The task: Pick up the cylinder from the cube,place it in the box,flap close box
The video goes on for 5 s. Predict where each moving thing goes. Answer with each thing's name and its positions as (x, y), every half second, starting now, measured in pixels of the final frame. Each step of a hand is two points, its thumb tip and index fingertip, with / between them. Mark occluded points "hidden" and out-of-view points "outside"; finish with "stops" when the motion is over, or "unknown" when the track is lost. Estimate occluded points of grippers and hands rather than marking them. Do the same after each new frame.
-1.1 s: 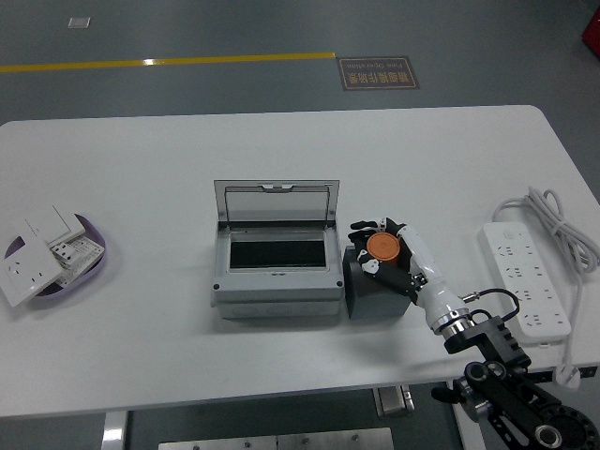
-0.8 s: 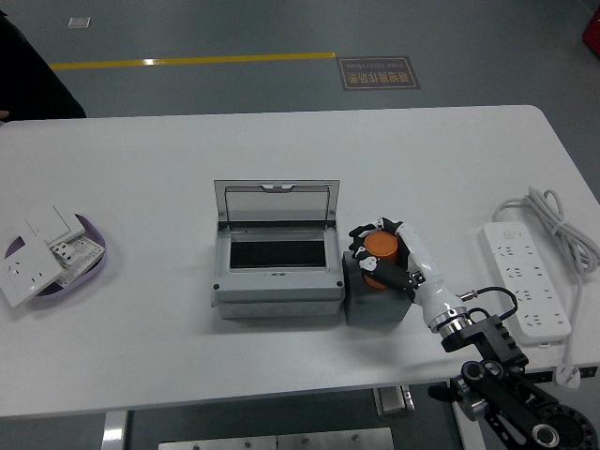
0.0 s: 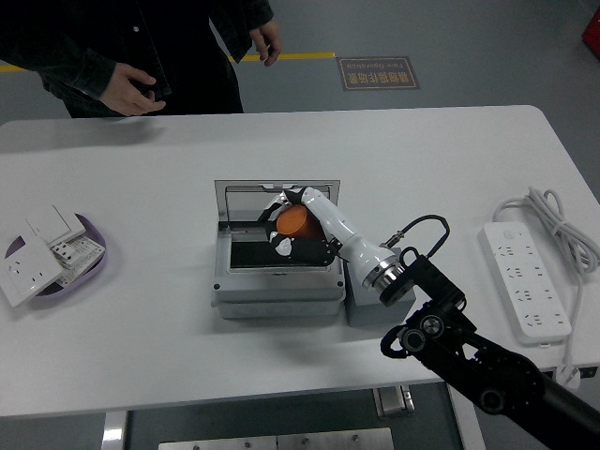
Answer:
orange cylinder: (302, 224) (291, 238) (292, 238) (288, 244) (273, 264) hidden hidden hidden hidden hidden hidden
transparent hinged box lid: (277, 202) (277, 202) (277, 202) (277, 203) (277, 204) (277, 202) (277, 205) (277, 217) (278, 242) (278, 247) (278, 247)
black and white robot hand: (273, 236)/(268, 230) (259, 252)/(249, 239) (261, 252)/(246, 231) (257, 255)/(242, 229) (244, 257)/(234, 224) (235, 212)/(231, 176) (251, 195)/(248, 165) (265, 211)/(262, 185) (268, 234)/(262, 211) (299, 195)/(286, 180) (395, 152)/(385, 129)
human hand on the left: (155, 82)/(165, 103) (184, 145)/(178, 168) (243, 179)/(220, 227) (242, 181)/(217, 224) (245, 182)/(217, 223) (245, 181)/(217, 223) (248, 180)/(217, 223) (250, 182)/(218, 226) (250, 188)/(221, 232) (217, 145)/(195, 194) outside
human hand on the right: (263, 58)/(267, 66) (307, 159)/(337, 179) (309, 191)/(339, 214) (307, 187)/(338, 214) (306, 184)/(339, 217) (305, 183)/(339, 223) (305, 184)/(339, 226) (305, 187)/(341, 225) (306, 190)/(345, 221) (301, 147)/(325, 165) outside

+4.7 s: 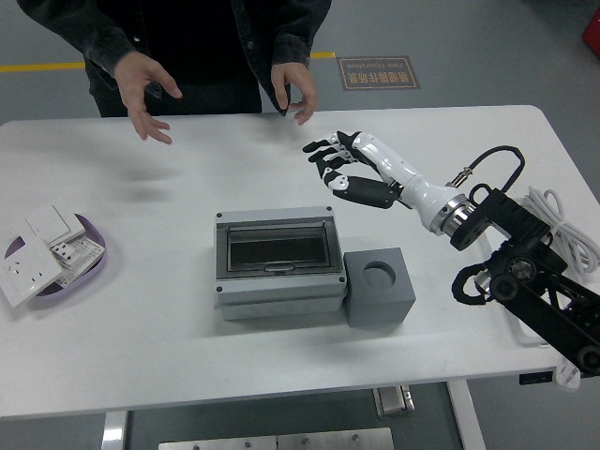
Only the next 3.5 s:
black and white robot hand: (319, 164)/(304, 149) (447, 143)/(439, 116) (506, 129)/(501, 105) (516, 126)/(521, 105) (527, 127)/(544, 103) (543, 125)/(560, 102) stops

